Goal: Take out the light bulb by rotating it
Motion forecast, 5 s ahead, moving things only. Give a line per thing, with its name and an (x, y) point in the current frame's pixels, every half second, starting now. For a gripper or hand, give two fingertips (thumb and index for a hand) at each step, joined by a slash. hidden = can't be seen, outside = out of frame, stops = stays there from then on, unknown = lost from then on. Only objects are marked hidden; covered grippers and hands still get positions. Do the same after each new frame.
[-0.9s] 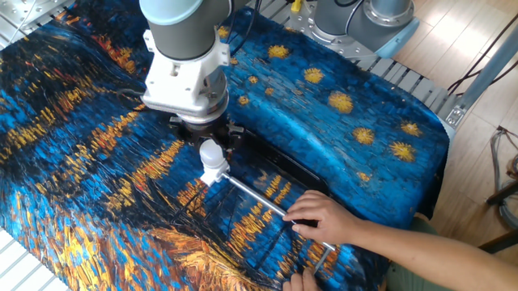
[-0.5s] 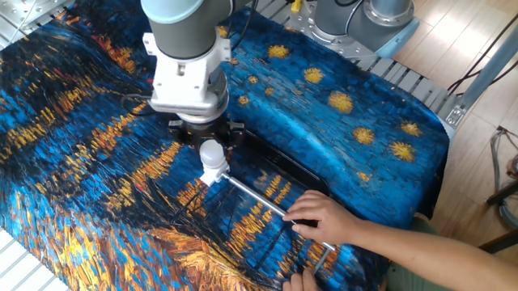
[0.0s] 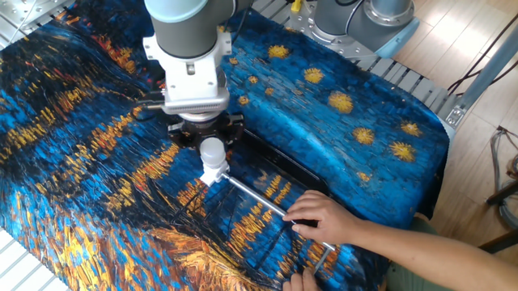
white light bulb: (213, 153) (212, 151) (211, 149) (209, 148) (200, 144) (193, 141) (193, 138) (195, 139) (199, 138) (199, 136) (192, 136)
human hand on the left: (318, 287)/(308, 269) (318, 287)/(308, 269) (318, 287)/(308, 269) (318, 287)/(308, 269) (319, 286)/(308, 270) (320, 283)/(310, 270) (319, 276)/(311, 272) (322, 275)/(313, 272) stops
gripper: (210, 150)/(205, 151) (206, 149)/(201, 150) (204, 146)/(200, 147) (203, 144)/(199, 145) (200, 140)/(197, 140) (195, 133)/(192, 134) (196, 130)/(192, 130) (208, 130)/(188, 129) (214, 132)/(185, 130) (211, 134)/(186, 131) (206, 131)/(193, 127)

